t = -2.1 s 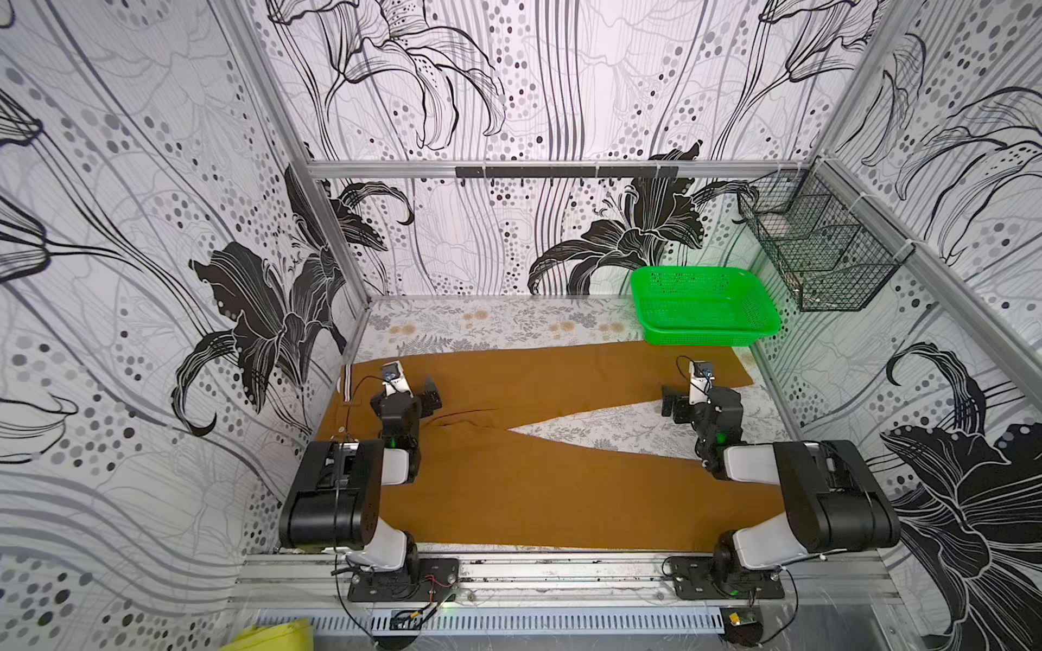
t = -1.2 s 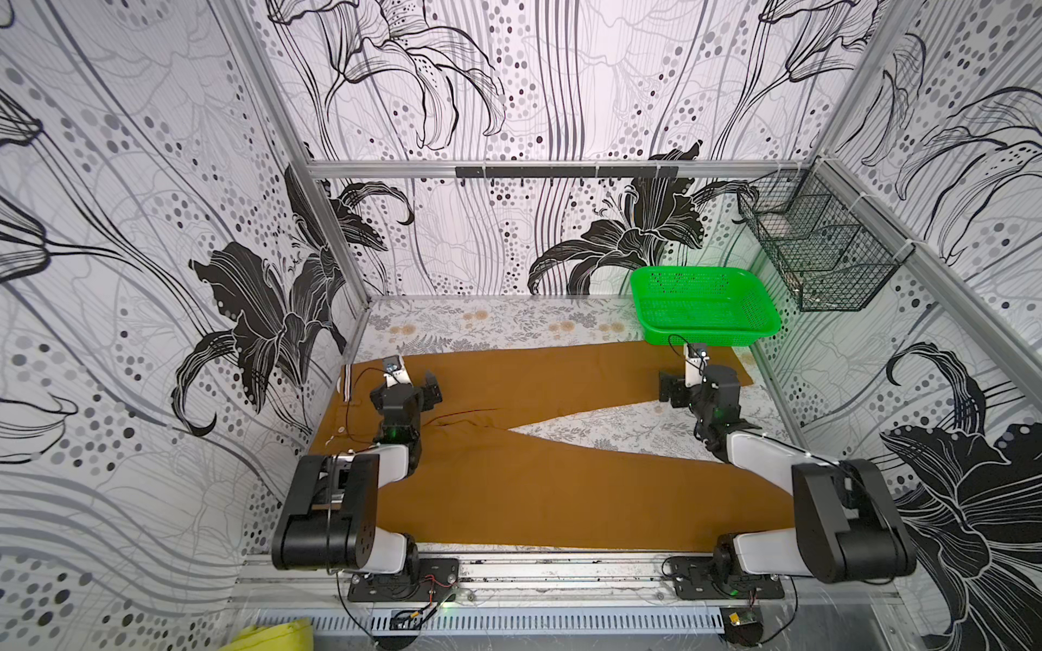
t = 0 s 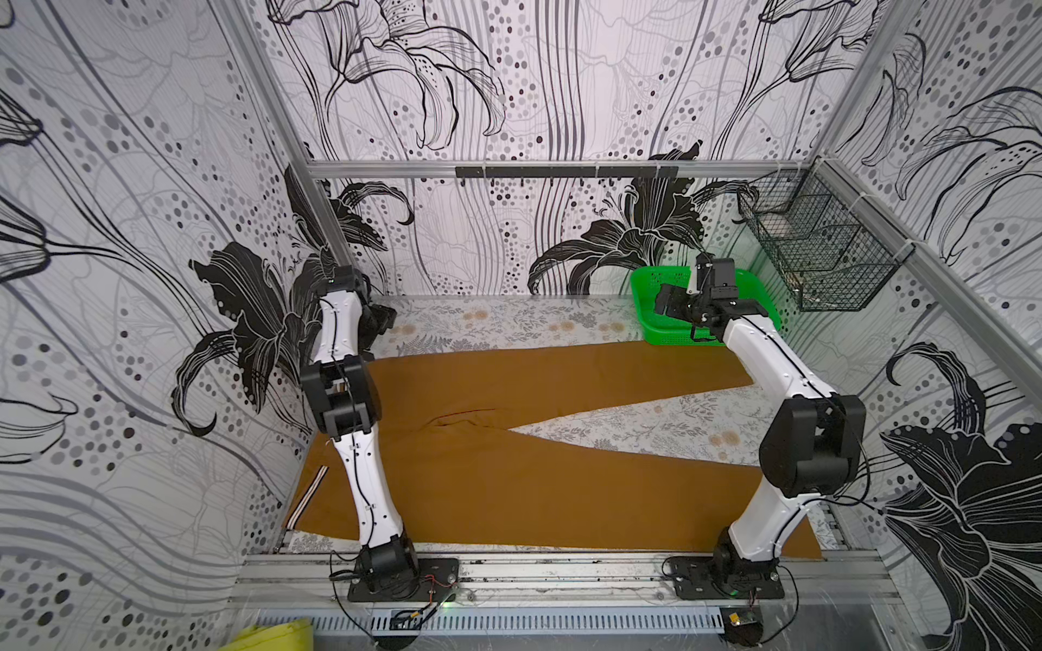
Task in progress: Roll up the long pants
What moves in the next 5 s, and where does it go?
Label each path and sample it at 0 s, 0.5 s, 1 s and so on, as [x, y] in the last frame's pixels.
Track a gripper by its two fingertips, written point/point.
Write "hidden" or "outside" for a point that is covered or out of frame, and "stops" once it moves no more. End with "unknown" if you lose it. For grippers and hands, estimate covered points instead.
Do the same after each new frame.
left gripper: [394, 311]/[386, 330] [388, 321]/[382, 343] [378, 330]/[374, 358] [373, 345]/[379, 364] [374, 355]/[377, 366] stops
right gripper: [661, 288]/[656, 311] [641, 301]/[639, 324] [628, 308]/[628, 330] [630, 309]/[630, 332] [617, 312]/[618, 334] [601, 331]/[604, 351] [602, 326]/[603, 348] [602, 325]/[603, 346] [596, 335]/[598, 355] [593, 342]/[596, 364] [589, 350]/[594, 373]

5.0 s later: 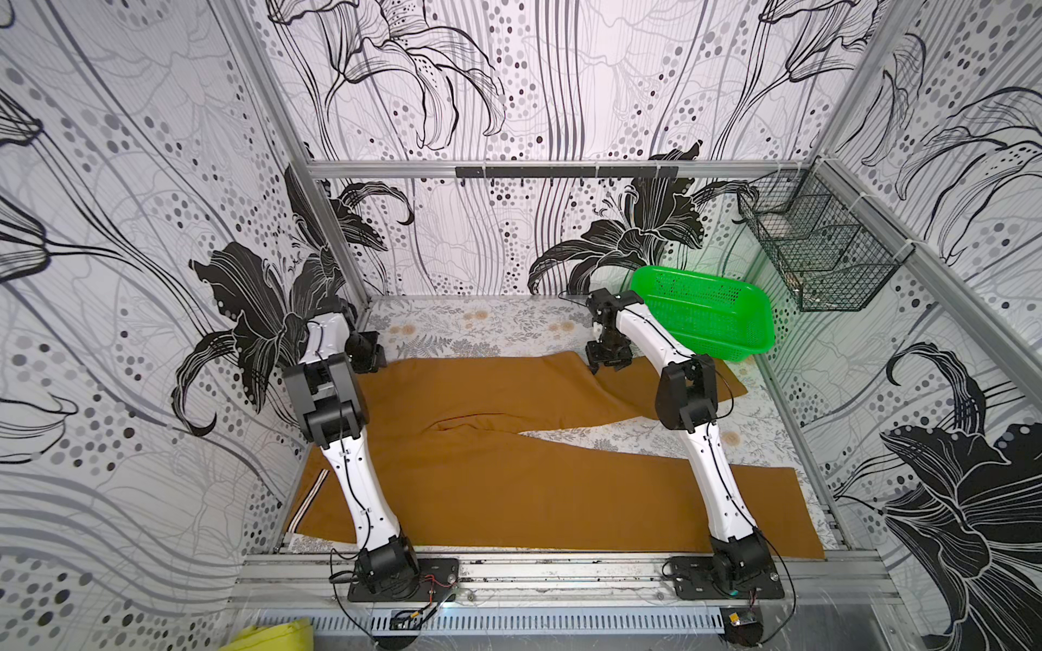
brown long pants: [539, 454] [539, 454] [539, 454] [539, 454] [539, 454] [539, 454] [539, 450] [539, 441] [538, 434] [537, 428] [537, 437]
left gripper: [378, 361]/[373, 369] [378, 361]/[374, 369] [379, 361]/[374, 369] [379, 361]/[374, 369] [379, 361]/[374, 369] [378, 361]/[373, 369] [376, 351]/[371, 359] [373, 335]/[369, 343] [374, 329]/[370, 337] [371, 327]/[366, 335] [359, 349]/[354, 358]
right gripper: [589, 350]/[594, 373] [597, 349]/[601, 369] [605, 347]/[608, 366] [606, 345]/[610, 361] [605, 343]/[608, 358] [606, 346]/[610, 357] [615, 348]/[620, 353] [619, 328]/[624, 333] [623, 309]/[627, 314] [627, 318]/[632, 323] [626, 358]/[631, 363]

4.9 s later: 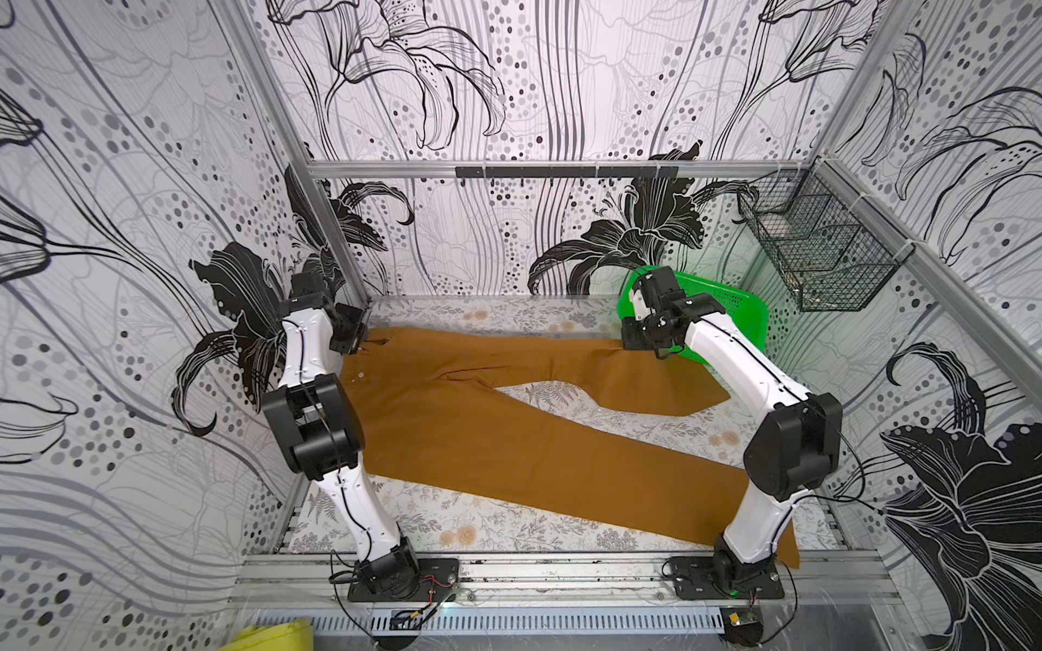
brown long pants: [537, 435] [537, 449] [537, 465] [541, 472] [544, 474] stops
green plastic basket: [694, 316] [668, 327] [658, 348] [653, 360] [651, 365] [651, 365] [651, 365] [651, 365] [651, 365] [633, 335] [655, 321]
left gripper: [360, 342]/[355, 350] [357, 379]/[350, 389] [347, 415]/[340, 425] [355, 446]/[348, 457] [348, 431]/[342, 443] [358, 431]/[352, 443] [361, 403]/[350, 428] [380, 388]/[362, 423] [393, 390]/[371, 434] stops
right gripper: [628, 343]/[633, 348] [615, 417]/[620, 422] [646, 478]/[651, 485] [643, 511]/[648, 518] [638, 524]/[643, 531] [628, 514]/[635, 532] [624, 462]/[630, 489] [639, 408]/[646, 437] [675, 403]/[684, 421] [677, 363]/[687, 378] [700, 343]/[710, 356]

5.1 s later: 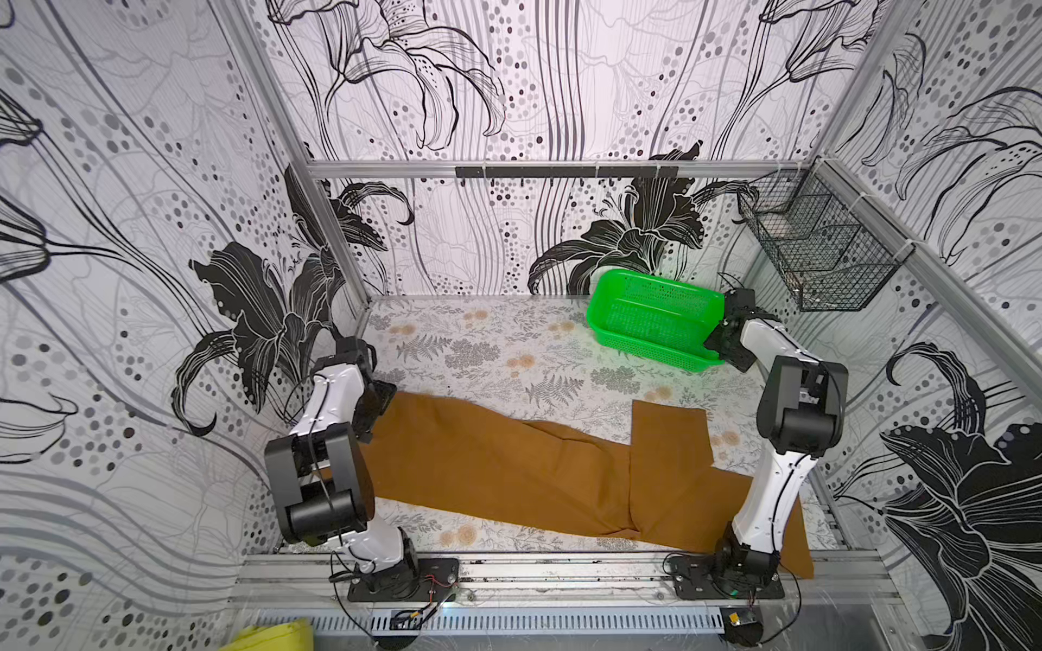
brown long pants: [550, 477] [550, 477] [550, 477] [550, 477] [550, 477] [550, 477] [551, 477] [552, 474] [549, 457] [541, 432] [534, 425]
left gripper: [394, 389]/[368, 436] [392, 384]/[366, 433] [392, 386]/[366, 434] [389, 391]/[366, 438] [383, 400]/[366, 440] [393, 412]/[377, 449] [394, 413]/[379, 450] [393, 408]/[380, 445] [392, 380]/[380, 412] [392, 340]/[381, 366] [394, 333]/[384, 357]
right gripper: [707, 340]/[716, 353] [699, 330]/[690, 351] [661, 363]/[653, 383] [685, 332]/[677, 351] [668, 343]/[661, 366] [627, 384]/[625, 407] [623, 397]/[626, 412] [633, 405]/[640, 410] [639, 396]/[645, 401] [645, 403]/[650, 410] [678, 441]/[683, 448]

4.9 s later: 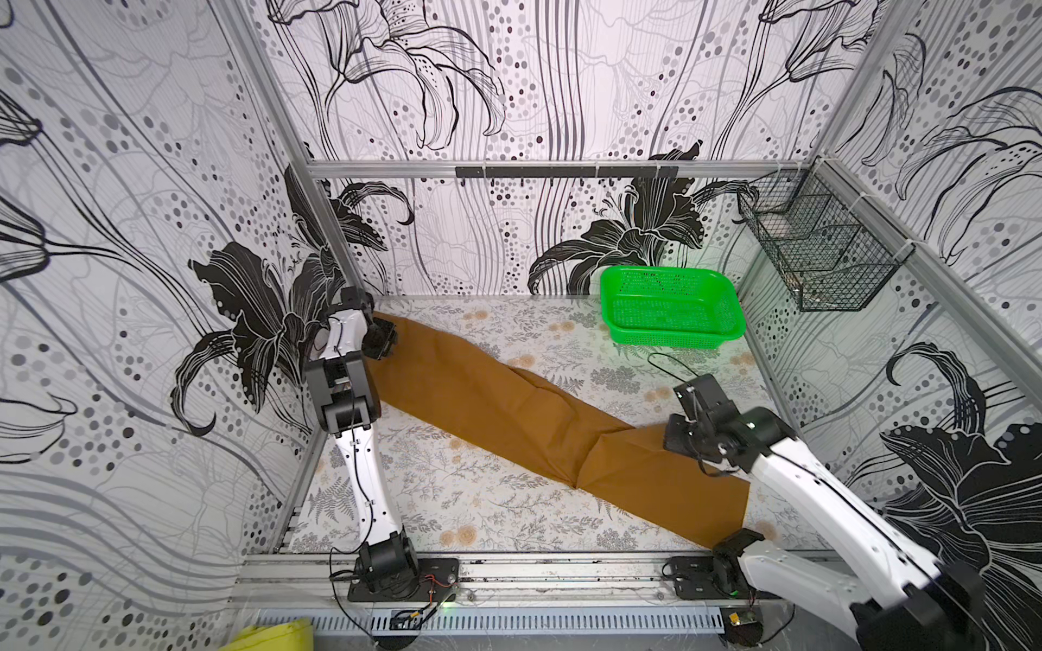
left gripper: [394, 332]/[384, 356] [392, 337]/[381, 361] [392, 337]/[381, 361] [392, 339]/[381, 365] [392, 339]/[381, 366] [393, 339]/[382, 365] [394, 339]/[383, 365] [392, 339]/[381, 367] [391, 340]/[379, 368] [397, 340]/[383, 368] [443, 353]/[425, 380]
right gripper: [666, 441]/[671, 448] [728, 443]/[729, 451] [713, 483]/[716, 493] [698, 459]/[692, 482] [619, 394]/[615, 418] [595, 392]/[596, 414] [571, 391]/[576, 410] [575, 392]/[580, 409] [600, 383]/[602, 402] [677, 377]/[668, 399] [698, 406]/[688, 427]

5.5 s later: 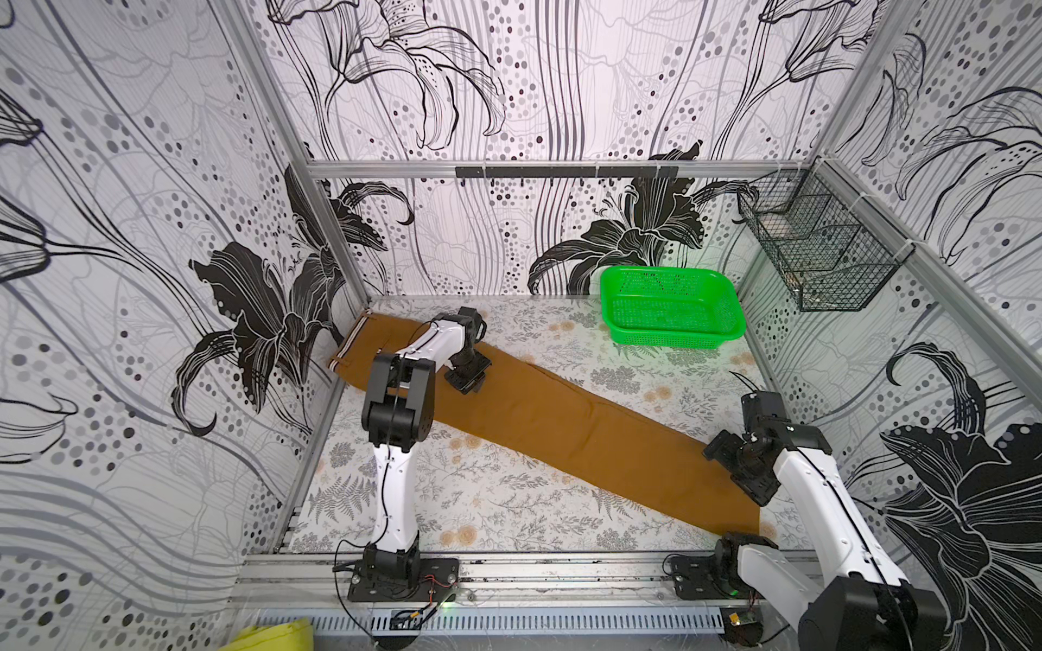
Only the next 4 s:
brown long pants: [539, 418] [524, 409] [521, 407] [521, 407] [514, 400] [506, 392] [507, 385] [538, 383] [579, 401]
left gripper: [488, 366]/[467, 392] [459, 347]/[449, 374] [433, 334]/[423, 363] [430, 338]/[416, 366] [444, 338]/[428, 365] [462, 337]/[444, 363] [500, 350]/[479, 375] [560, 371]/[534, 389] [619, 403]/[587, 417]
right gripper: [720, 435]/[707, 456] [716, 423]/[705, 444] [715, 426]/[702, 448] [708, 449]/[702, 465] [694, 427]/[689, 441] [679, 394]/[672, 407] [672, 373]/[668, 385] [715, 376]/[711, 391] [750, 378]/[745, 395]

